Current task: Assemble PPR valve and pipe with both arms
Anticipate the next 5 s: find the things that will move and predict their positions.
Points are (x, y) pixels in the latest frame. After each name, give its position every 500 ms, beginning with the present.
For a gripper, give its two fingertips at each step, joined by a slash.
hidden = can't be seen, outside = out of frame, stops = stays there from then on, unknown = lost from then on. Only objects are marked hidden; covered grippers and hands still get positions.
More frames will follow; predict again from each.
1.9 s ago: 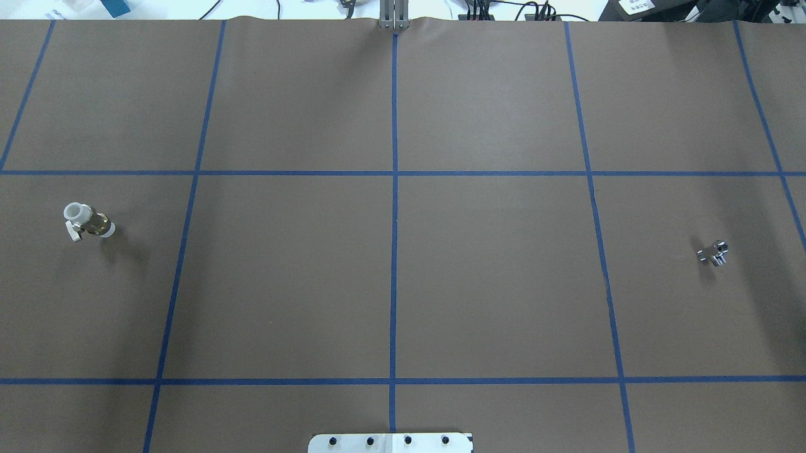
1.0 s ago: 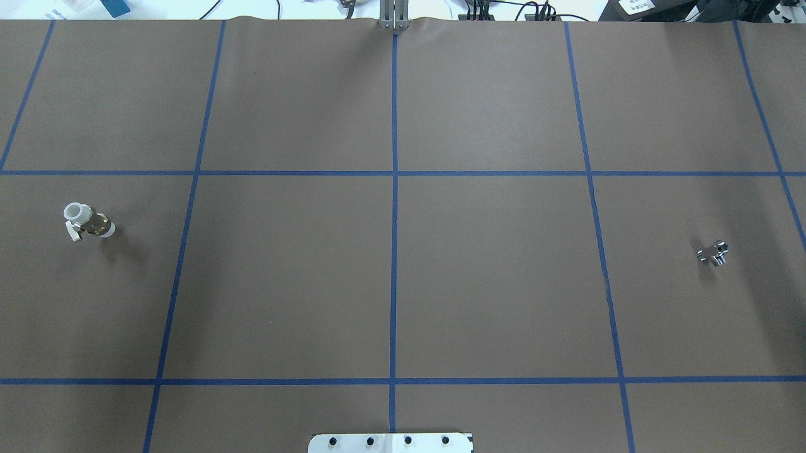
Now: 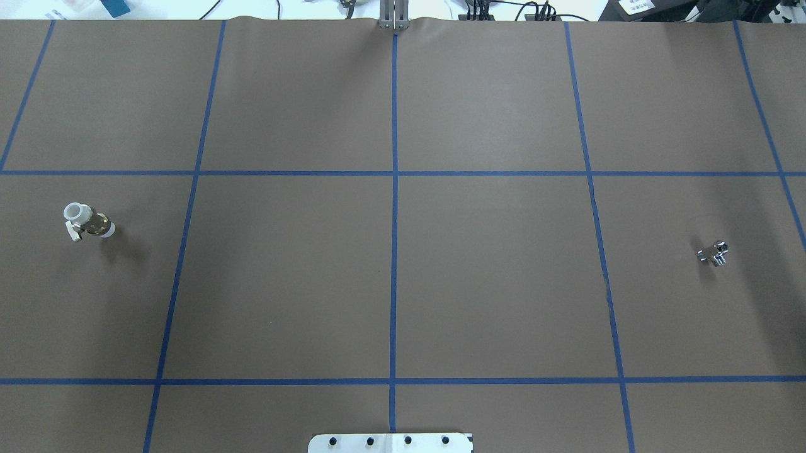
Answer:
white and brass PPR valve: (88, 223) (88, 223) (88, 223) (88, 223) (88, 223) (88, 223) (88, 223) (91, 221) (139, 209) (260, 223) (367, 224)
robot's left gripper: outside (6, 188)/(49, 198) (49, 213)/(94, 223) (63, 215)/(106, 225) (66, 214)/(110, 224) (70, 215)/(110, 224) (79, 220)/(100, 226) (80, 219)/(101, 224) (117, 201)/(139, 206) (251, 219)/(275, 221) (366, 225)/(389, 223)

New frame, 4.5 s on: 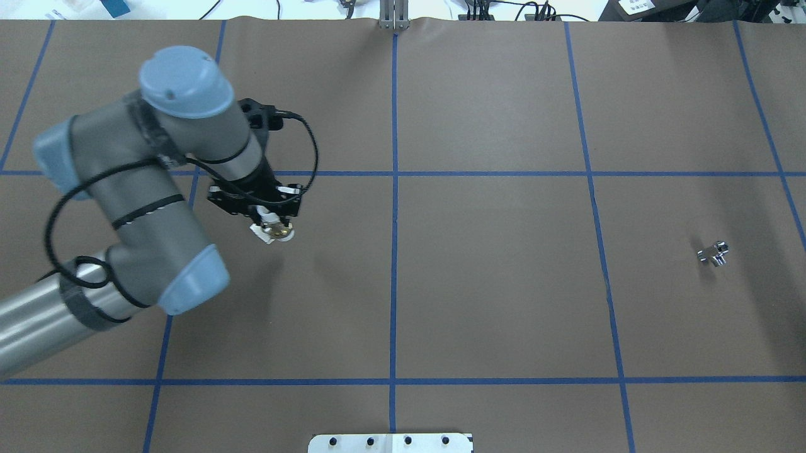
white and brass PPR valve: (273, 225) (376, 224) (391, 226) stops
robot's left gripper: (264, 221)/(288, 222) (373, 225)/(396, 222) (393, 226)/(416, 223) (385, 229)/(408, 226) (382, 228)/(408, 225) (367, 220)/(416, 214) (277, 218)/(330, 220) (153, 203)/(201, 220) (60, 185)/(100, 207) (54, 185)/(93, 207) (54, 185)/(93, 207)
robot's right gripper: outside outside outside outside outside outside outside outside (753, 196)/(803, 198) (723, 222)/(773, 221) (715, 241)/(764, 241)

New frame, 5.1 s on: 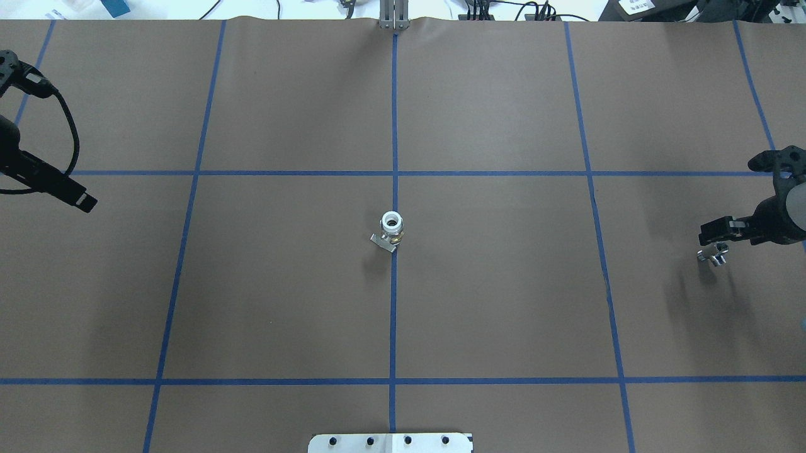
chrome pipe fitting: (714, 253) (714, 253) (711, 251) (708, 249) (699, 238) (651, 214) (538, 187) (450, 186) hidden hidden hidden
robot's left gripper: (54, 185)/(94, 207) (54, 186)/(94, 207) (54, 186)/(94, 207) (54, 186)/(94, 207) (48, 186)/(88, 207) outside/(19, 186) outside stops
robot's right gripper: (713, 244)/(763, 244) (712, 253)/(752, 253) (713, 256)/(750, 255) (720, 255)/(735, 255) (703, 237)/(718, 238) (658, 191)/(674, 194) (536, 179)/(552, 185) (445, 182)/(460, 190) (388, 195)/(402, 203) (385, 210)/(399, 218) (385, 209)/(398, 217)

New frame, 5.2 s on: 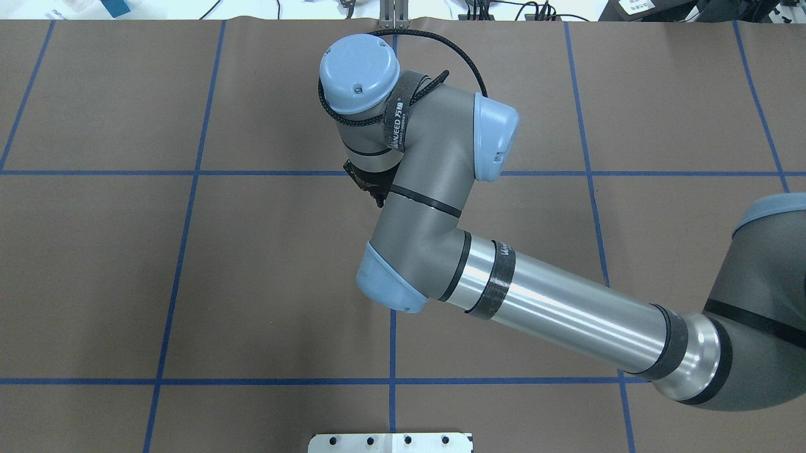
robot's right gripper: (386, 207)/(399, 215) (386, 208)/(399, 216) (385, 211)/(399, 219) (388, 215)/(401, 223) (389, 216)/(402, 224) (377, 204)/(416, 225) (378, 179)/(424, 201) (465, 128)/(517, 147) (601, 96)/(659, 108) (728, 102)/(789, 100) outside

